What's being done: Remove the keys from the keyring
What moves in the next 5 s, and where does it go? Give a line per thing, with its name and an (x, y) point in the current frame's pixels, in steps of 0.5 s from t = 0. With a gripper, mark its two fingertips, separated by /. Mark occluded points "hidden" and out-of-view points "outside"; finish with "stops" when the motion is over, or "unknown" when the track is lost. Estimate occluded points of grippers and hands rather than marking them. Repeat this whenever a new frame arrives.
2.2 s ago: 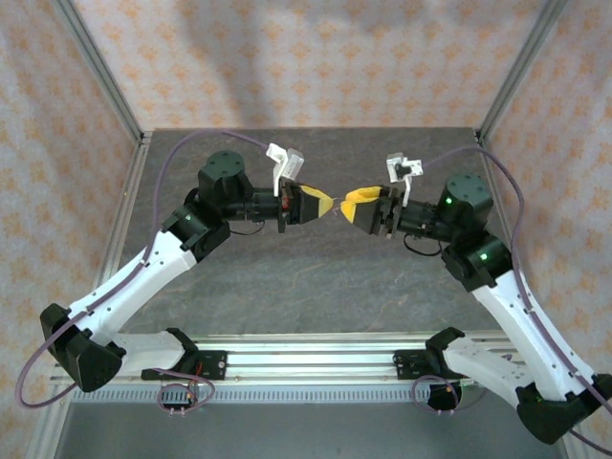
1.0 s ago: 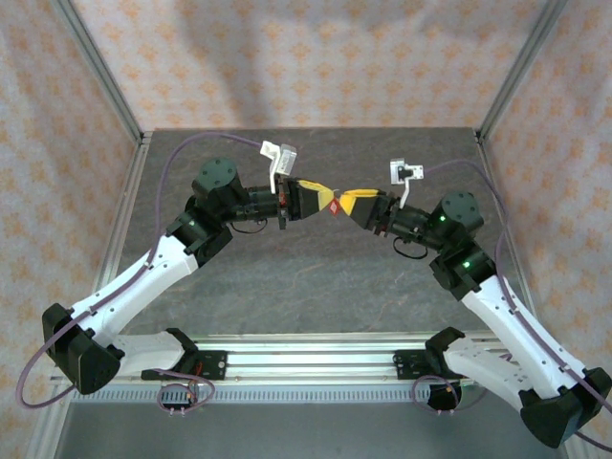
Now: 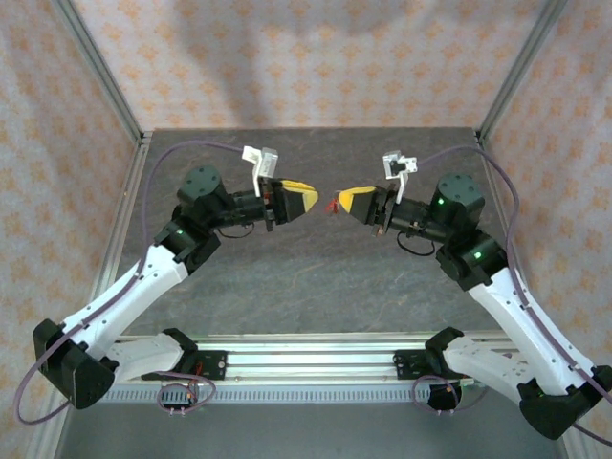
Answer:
metal keyring: (338, 194) (332, 210) (329, 222) (330, 224) (330, 222) (332, 216) (333, 210) (334, 206) (338, 201) (338, 199) (333, 197)
red-headed key: (331, 205) (328, 223) (324, 236) (327, 236) (330, 235) (330, 228) (329, 221) (330, 216) (335, 210) (336, 208) (331, 213)
silver key: (336, 206) (330, 222) (327, 233) (328, 235) (330, 234) (331, 227) (331, 221) (332, 215) (338, 210) stops
robot's left gripper: (315, 191)/(317, 195) (310, 205)/(314, 212) (324, 220)/(326, 226) (328, 223)/(329, 226) (330, 225)/(330, 225) (329, 216)/(329, 216) (328, 209)/(328, 209) (328, 204)/(328, 204) (333, 200)/(333, 200) (333, 198)/(333, 198) (328, 193)/(328, 193)
robot's right gripper: (341, 196)/(341, 196) (334, 212)/(334, 212) (332, 223)/(332, 222) (332, 226)/(332, 226) (332, 226)/(334, 224) (345, 216)/(353, 208) (340, 215)/(349, 210) (333, 220)/(340, 210) (332, 218)/(337, 206) (331, 215)/(334, 209) (336, 218)/(336, 218)

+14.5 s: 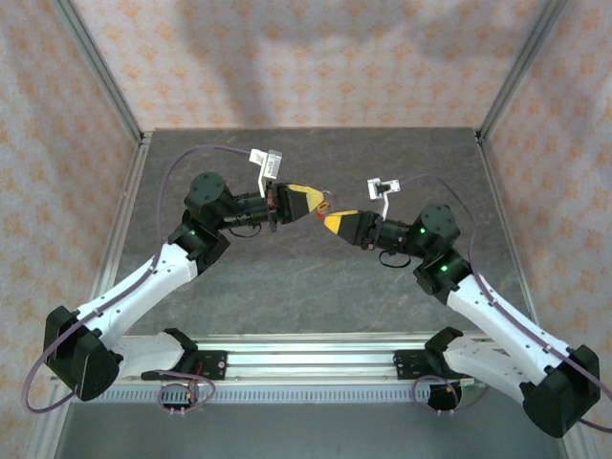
metal keyring: (327, 196) (327, 198) (326, 198) (325, 199) (321, 200) (322, 204) (327, 211) (325, 212) stops
robot's left gripper: (322, 195)/(322, 195) (322, 197)/(322, 197) (321, 196)/(321, 196) (321, 196)/(321, 196) (315, 202)/(315, 202) (310, 202)/(311, 206) (302, 207)/(307, 218) (300, 215)/(313, 240) (314, 209)/(326, 235) (320, 205)/(331, 227) (323, 209)/(328, 221)

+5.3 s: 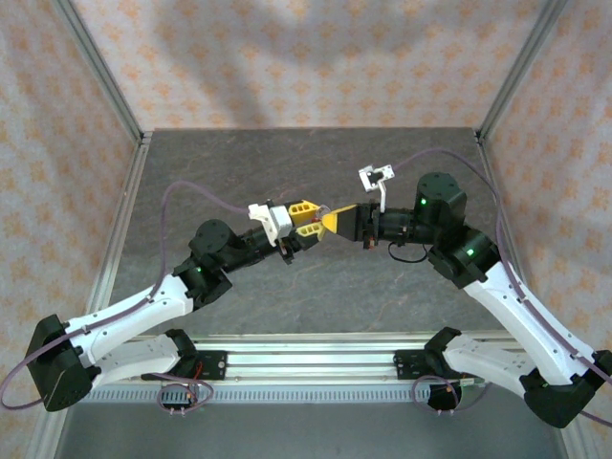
metal keyring: (319, 211) (320, 211) (321, 211) (322, 211) (329, 217) (336, 227) (335, 231) (333, 234) (331, 238) stops
red-headed key: (313, 220) (311, 219) (311, 217) (311, 215) (317, 219) (323, 226) (323, 230) (321, 232) stops
silver key: (326, 213) (327, 213) (328, 212) (330, 211) (337, 219) (344, 231) (345, 236) (343, 238) (341, 242) stops
robot's left gripper: (321, 208)/(327, 220) (321, 209)/(326, 219) (321, 208)/(325, 217) (323, 211)/(324, 211) (327, 217)/(327, 218) (331, 225)/(331, 225) (332, 229)/(332, 230) (332, 230)/(332, 231) stops
robot's right gripper: (324, 220)/(324, 220) (325, 219)/(325, 219) (326, 219)/(326, 219) (327, 218)/(327, 218) (338, 222)/(338, 222) (347, 231)/(348, 231) (347, 238)/(347, 238) (341, 245)/(341, 244) (337, 248)/(337, 247) (334, 247)/(334, 247) (330, 247)/(330, 247)

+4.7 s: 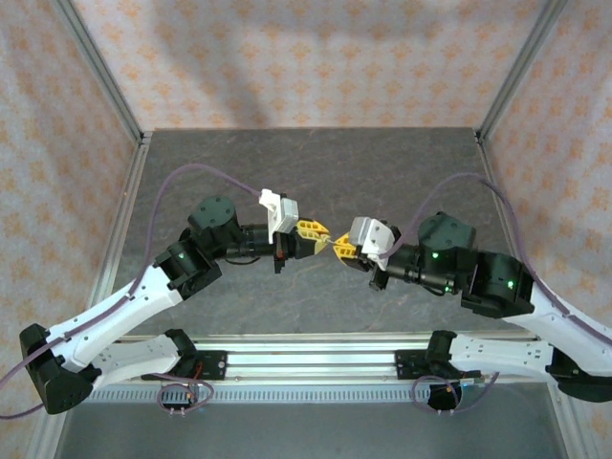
robot's right gripper: (332, 248)/(332, 248) (332, 245)/(332, 245) (339, 241)/(339, 241) (342, 242)/(342, 242) (336, 251)/(336, 250) (331, 252)/(331, 252) (324, 251)/(325, 251) (322, 251)/(322, 251) (316, 250)/(316, 250) (329, 244)/(329, 244) (330, 244)/(330, 244)

